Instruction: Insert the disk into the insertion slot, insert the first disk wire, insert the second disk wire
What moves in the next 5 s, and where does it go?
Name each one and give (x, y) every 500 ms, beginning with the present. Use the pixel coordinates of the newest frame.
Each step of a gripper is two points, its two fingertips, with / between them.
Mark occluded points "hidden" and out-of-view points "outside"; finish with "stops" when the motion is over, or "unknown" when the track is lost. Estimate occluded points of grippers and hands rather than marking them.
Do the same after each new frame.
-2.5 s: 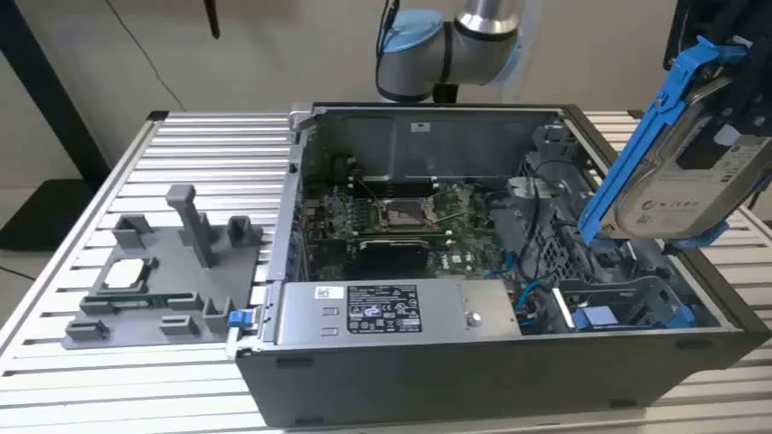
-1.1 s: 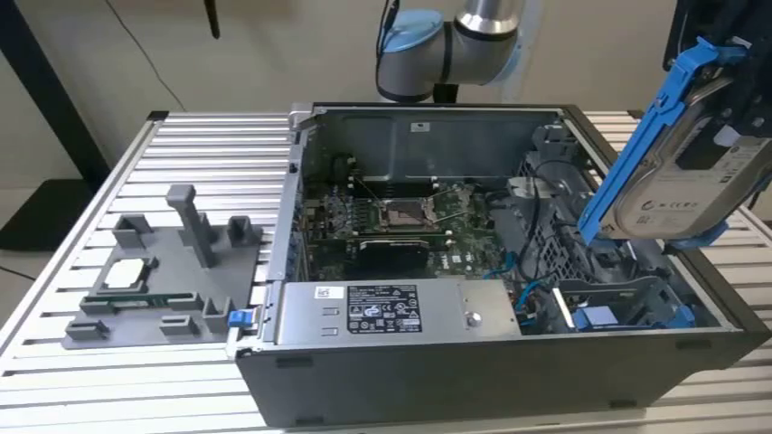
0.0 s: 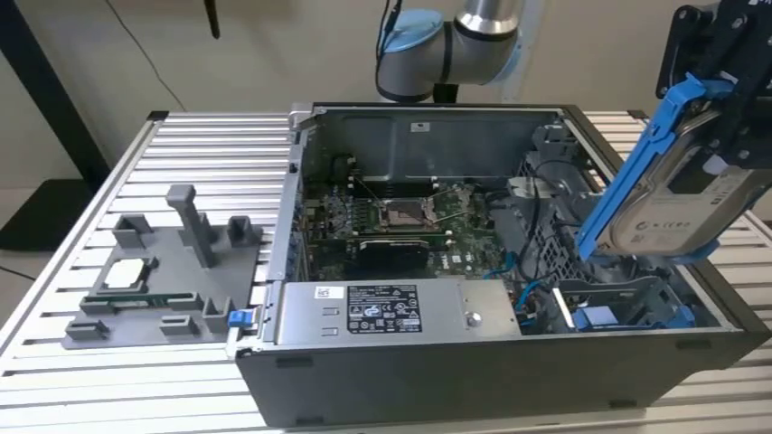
hard disk in blue caddy: (674, 177) (670, 187) (665, 197) (660, 206) (656, 216) (650, 224) (645, 232) (639, 240) (635, 246) stops
gripper: (671, 179)/(671, 179) (667, 189)/(667, 189) (663, 198)/(663, 198) (662, 206)/(662, 206) (659, 217)/(659, 217) (653, 225)/(653, 225) (648, 233)/(648, 233) (642, 240)/(642, 240) (639, 244)/(639, 244) (638, 244)/(638, 244) (632, 243)/(632, 243)

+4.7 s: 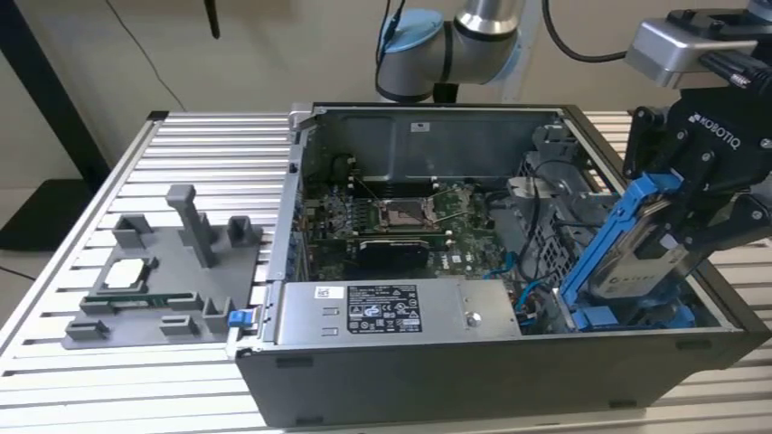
hard disk in blue caddy: (633, 247) (631, 252) (623, 270) (607, 308) (597, 332) stops
gripper: (636, 243)/(636, 243) (629, 245)/(629, 245) (610, 206)/(666, 277) (614, 198)/(672, 269) (614, 194)/(672, 265) (611, 193)/(666, 263) (607, 191)/(661, 259) (602, 191)/(656, 258) (615, 232)/(615, 232) stops

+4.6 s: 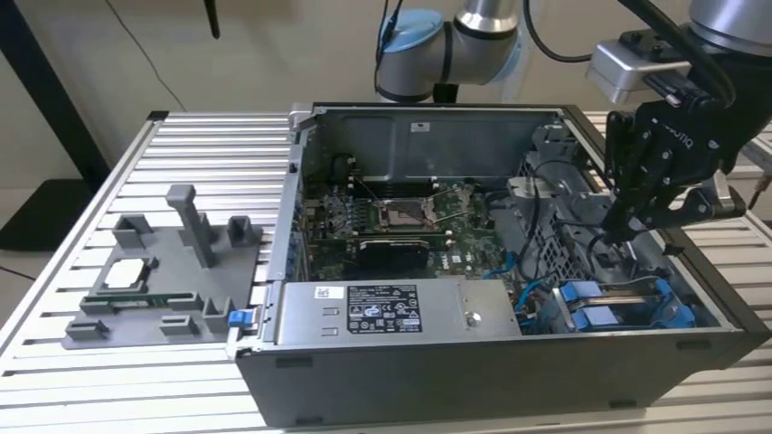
black disk cable: (587, 225) (588, 226) (593, 228) (600, 230) (600, 231) (600, 231) (601, 231) (603, 231) (608, 232) (612, 233) (614, 236)
gripper: (615, 232)/(615, 232) (617, 235)/(617, 235) (628, 242)/(628, 242) (639, 249)/(639, 249) (642, 250)/(642, 250) (641, 250)/(641, 250) (639, 252)/(639, 252) (642, 257)/(642, 257) (647, 263)/(647, 263) (646, 270)/(646, 270) (642, 275)/(642, 275)

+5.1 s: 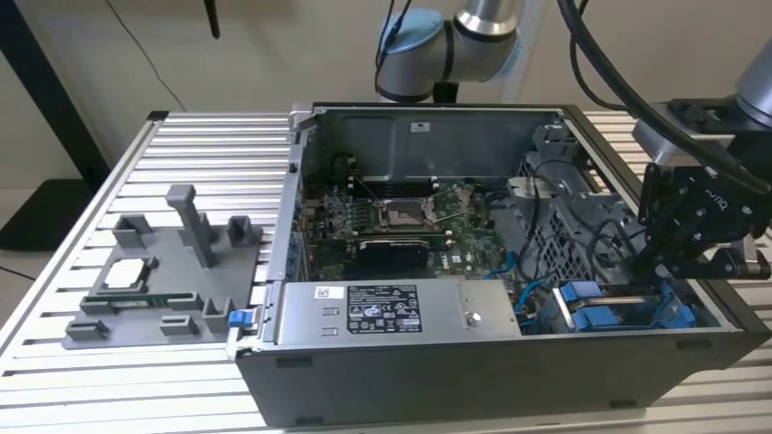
gripper: (641, 276)/(641, 276) (641, 277)/(641, 277) (638, 275)/(638, 275) (637, 277)/(637, 277) (636, 278)/(636, 278) (637, 279)/(637, 279) (636, 282)/(636, 282) (636, 279)/(636, 279) (635, 223)/(681, 294) (643, 210)/(692, 281) (649, 208)/(699, 279)

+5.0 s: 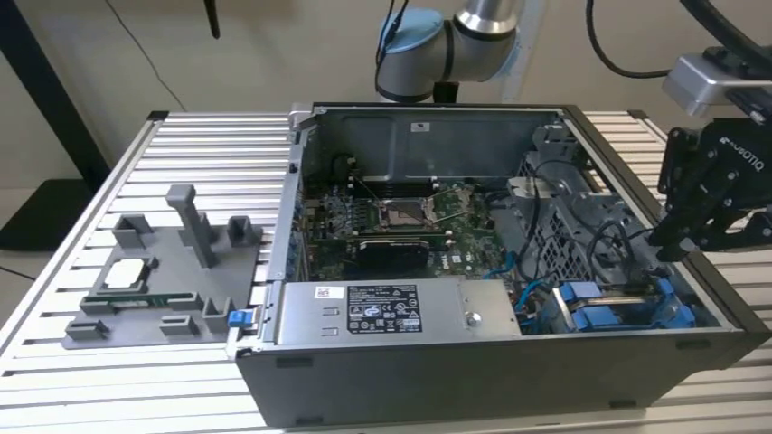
gripper: (649, 208)/(699, 279) (661, 205)/(713, 274) (664, 206)/(714, 275) (660, 203)/(707, 272) (662, 216)/(688, 259) (668, 240)/(668, 240) (668, 239)/(668, 239) (665, 201)/(708, 273) (667, 204)/(710, 278) (674, 244)/(674, 244) (674, 245)/(674, 245)

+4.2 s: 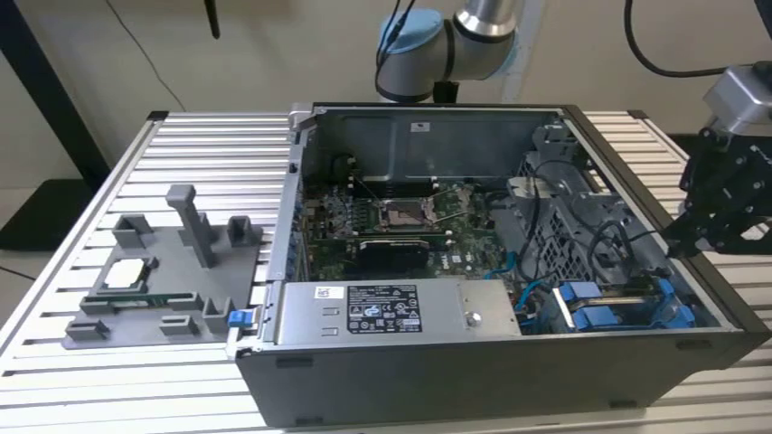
gripper: (666, 202)/(707, 276) (674, 245)/(674, 245) (674, 245)/(674, 245) (674, 246)/(674, 246) (671, 245)/(671, 245) (659, 244)/(659, 244) (647, 240)/(647, 240) (636, 238)/(636, 238) (617, 239)/(617, 239) (618, 251)/(618, 251) (620, 259)/(620, 259)

